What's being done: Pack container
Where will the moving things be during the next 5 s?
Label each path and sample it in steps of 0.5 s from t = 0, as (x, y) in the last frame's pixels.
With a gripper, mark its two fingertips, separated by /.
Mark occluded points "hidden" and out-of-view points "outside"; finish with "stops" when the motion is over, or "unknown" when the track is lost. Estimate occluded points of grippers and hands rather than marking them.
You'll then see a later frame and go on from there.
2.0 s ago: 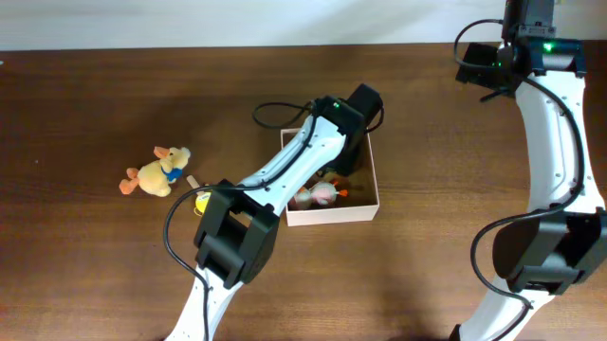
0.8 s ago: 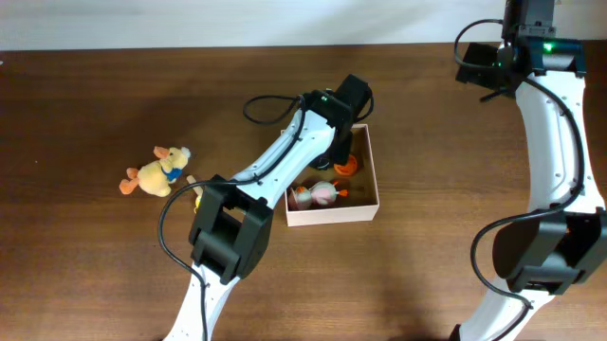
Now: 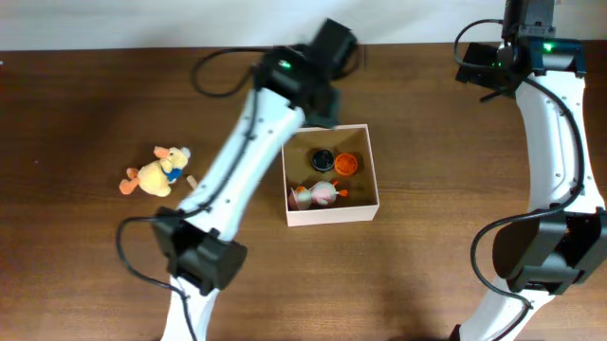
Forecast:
yellow plush duck with blue vest: (156, 172) (156, 172) (156, 172) hidden hidden hidden hidden hidden (156, 168) (156, 154) (156, 154)
yellow rattle drum with wooden handle: (202, 197) (202, 197) (202, 197) (205, 198) (209, 195) (217, 188) (244, 163) (272, 139) (300, 131) (323, 158) (313, 170)
robot's left gripper: (276, 106)/(318, 112) (196, 146)/(239, 141) (214, 194)/(247, 178) (189, 195)/(213, 174) (191, 194)/(212, 177) (199, 189)/(205, 184) (204, 185)/(207, 182) (232, 111)/(237, 110) (302, 112)/(307, 113) (325, 137)/(330, 138) (312, 153)/(316, 154)

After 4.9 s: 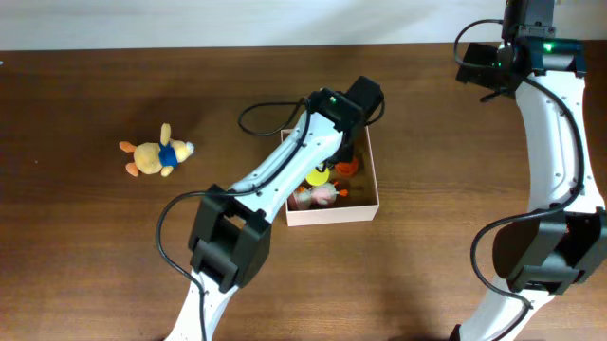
yellow plush duck with blue vest: (156, 154) (156, 154) (156, 154) (156, 154) (156, 154) (156, 154) (159, 155) (179, 146) (211, 131) (244, 116) (307, 138)
yellow rattle drum with wooden handle: (317, 170) (299, 167) (293, 171) stops
robot's left gripper: (316, 153)/(321, 153) (291, 149)/(296, 149) (281, 152)/(305, 151) (293, 129)/(317, 127) (221, 107)/(248, 101) (158, 138)/(190, 138) (163, 130)/(175, 129) (174, 137)/(174, 137) (166, 110)/(166, 110) (234, 81)/(234, 81) (328, 106)/(328, 106)

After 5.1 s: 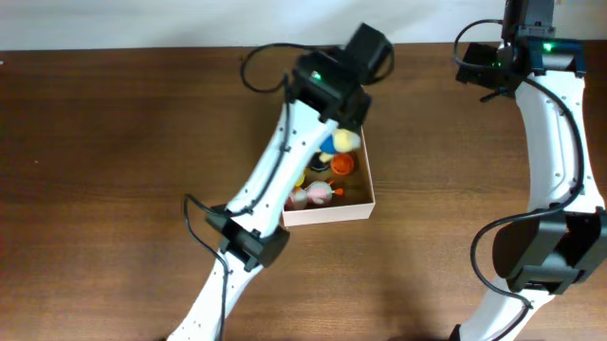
yellow plush duck with blue vest: (321, 145) (320, 154) (320, 164) (321, 167) (323, 165) (326, 163) (324, 157) (321, 149) (324, 158) stops
robot's left gripper: (339, 112)/(339, 112) (332, 119)/(332, 119) (324, 137)/(324, 137) (329, 172)/(329, 172) (342, 158)/(342, 158) (333, 151)/(333, 151) (327, 125)/(327, 125) (322, 123)/(322, 123) (299, 131)/(334, 140) (298, 130)/(336, 140) (324, 128)/(328, 128)

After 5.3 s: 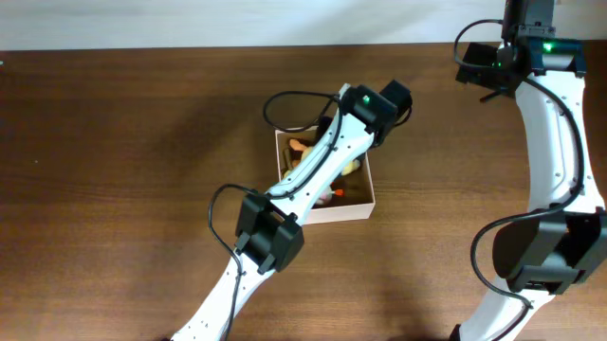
yellow plush duck with blue vest: (324, 161) (323, 166) (325, 174) (335, 187) (337, 184) (337, 179) stops
yellow rattle drum with wooden handle: (292, 172) (292, 173) (294, 175) (299, 178) hidden (303, 185) (303, 185) hidden hidden hidden (303, 185)
open white cardboard box: (324, 173) (324, 173) (327, 175) (334, 182) stops
pink and white duck figure: (311, 195) (312, 196) (315, 200) (321, 209) stops
robot's left gripper: (324, 144)/(326, 144) (322, 146)/(324, 146) (325, 165)/(327, 165) (340, 178)/(342, 179) (331, 164)/(334, 165) (328, 157)/(334, 158) (330, 151)/(346, 154) (349, 152)/(365, 156) (351, 153)/(358, 156) (344, 158)/(353, 161) (289, 104)/(334, 111)

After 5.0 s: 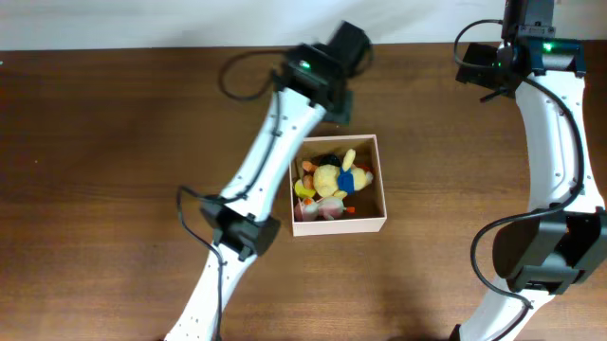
robot's left gripper: (289, 104)/(334, 111) (188, 75)/(234, 73) (145, 74)/(192, 59) (15, 69)/(74, 23) (29, 79)/(77, 32) (63, 174)/(109, 137) (100, 224)/(155, 204) (128, 234)/(180, 223) (132, 237)/(183, 228) stops

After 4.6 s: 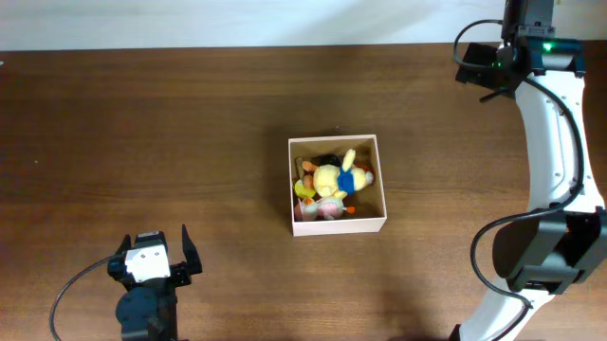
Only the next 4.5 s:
robot's right gripper: (469, 70)/(517, 85) (468, 70)/(516, 85) (486, 42)/(543, 60) (514, 101)/(575, 124) (482, 175)/(534, 196) (466, 201)/(513, 216) (447, 210)/(495, 218) (436, 215)/(485, 217) stops

